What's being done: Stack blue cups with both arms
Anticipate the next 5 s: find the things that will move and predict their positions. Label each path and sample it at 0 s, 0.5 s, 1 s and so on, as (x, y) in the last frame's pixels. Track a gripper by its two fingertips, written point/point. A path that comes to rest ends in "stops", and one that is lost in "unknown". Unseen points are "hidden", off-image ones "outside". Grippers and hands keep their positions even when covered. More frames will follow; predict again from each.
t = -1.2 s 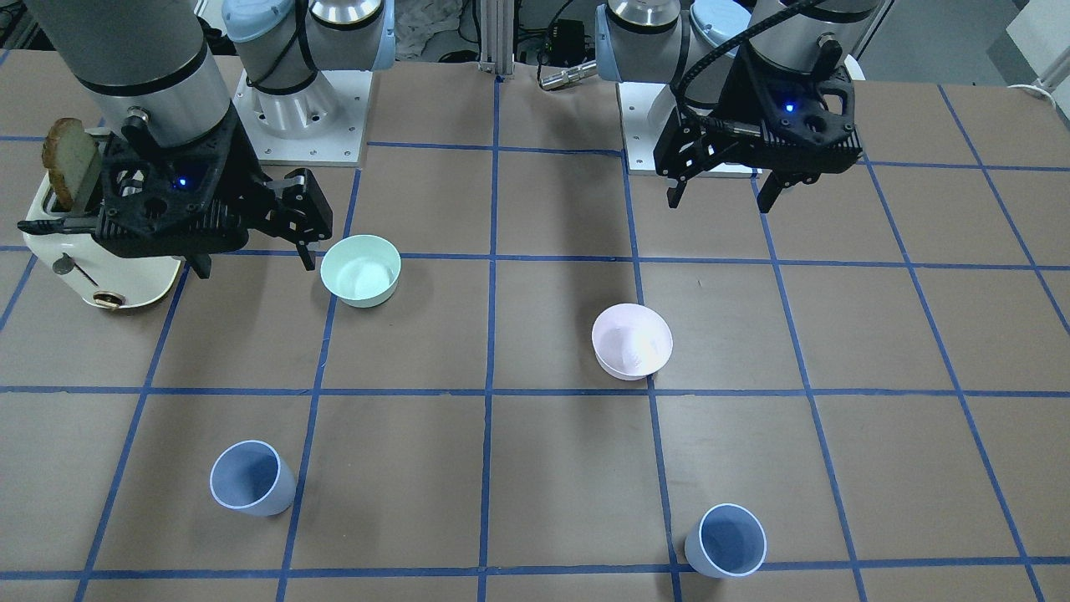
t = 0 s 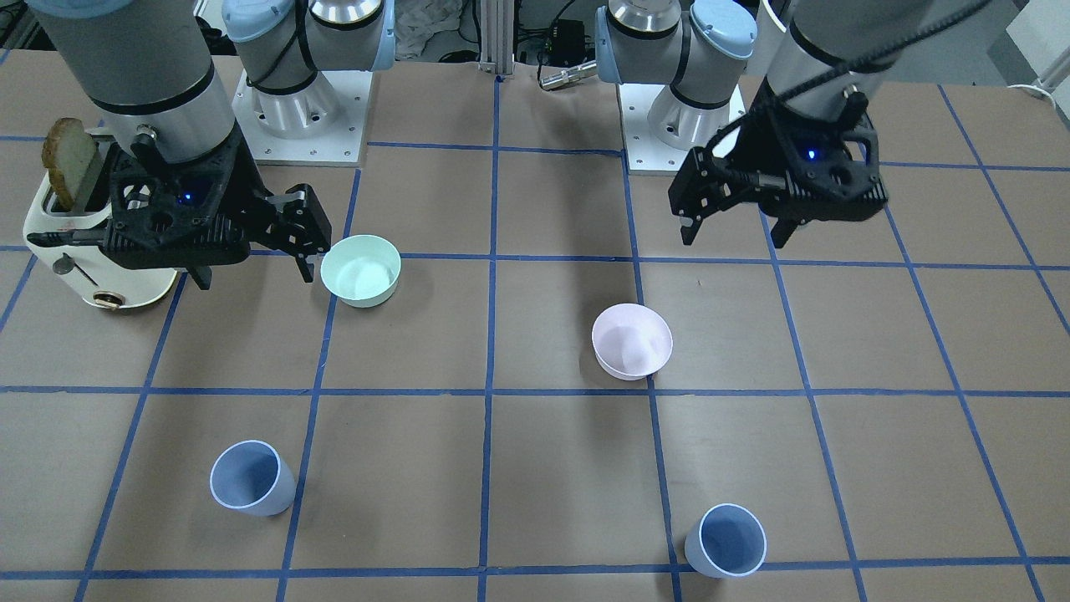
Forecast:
blue cup: (726, 542) (726, 542) (726, 542) hidden hidden hidden hidden (487, 439) stops
robot's left gripper: (769, 246)/(687, 243) (764, 420)/(684, 416) (743, 515)/(669, 500) (724, 544)/(672, 532) (682, 537)/(678, 536) (582, 497)/(579, 497) (480, 450)/(478, 450) (483, 425)/(462, 425) (572, 361)/(500, 363) (647, 264)/(565, 261) (715, 221)/(635, 219)
robot's right gripper: (308, 278)/(213, 284) (306, 279)/(212, 284) (301, 279)/(207, 284) (301, 279)/(207, 284) (301, 279)/(208, 284) (297, 279)/(203, 284) (276, 281)/(184, 283) (279, 275)/(187, 277) (273, 275)/(180, 278) (264, 316)/(172, 319) (255, 420)/(171, 421)

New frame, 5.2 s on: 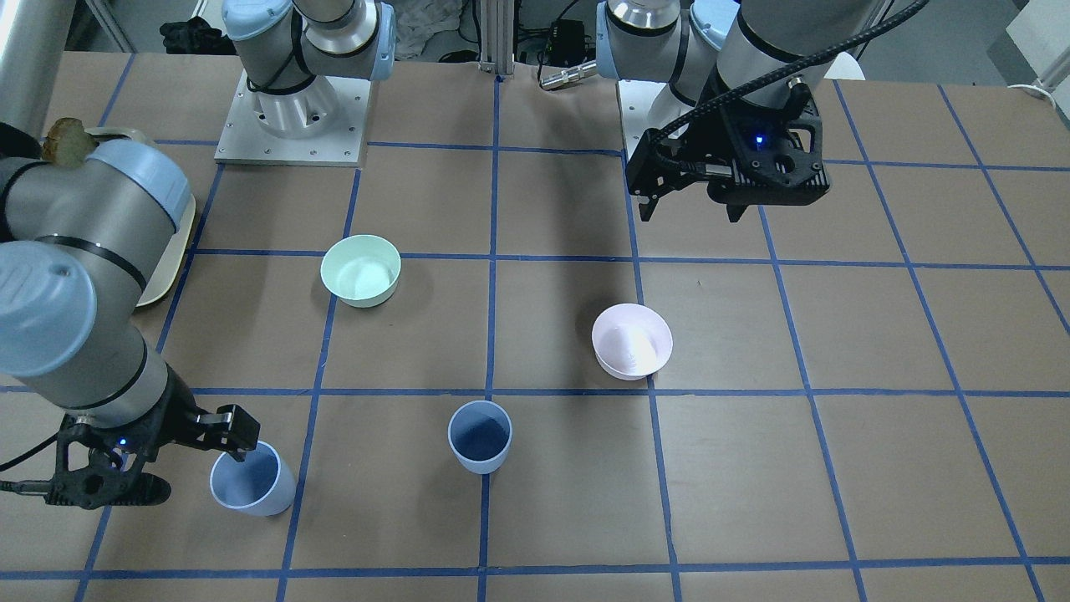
blue cup: (252, 478) (252, 478) (253, 478) (254, 473) (364, 442) (472, 412) (475, 421) stops
robot's left gripper: (725, 218)/(646, 216) (727, 217)/(647, 216) (730, 218)/(650, 217) (734, 217)/(654, 216) (735, 217)/(655, 216) (735, 217)/(654, 216) (735, 217)/(655, 216) (735, 217)/(655, 216) (736, 216)/(655, 216) (738, 217)/(657, 215) (750, 223)/(667, 217)
robot's right gripper: (241, 451)/(159, 452) (245, 475)/(171, 476) (229, 483)/(206, 483) (225, 475)/(220, 476) (351, 435)/(347, 435) (435, 406)/(431, 406) (447, 405)/(443, 405) (456, 406)/(425, 407) (370, 370)/(283, 372) (313, 280)/(221, 289) (328, 267)/(237, 280)

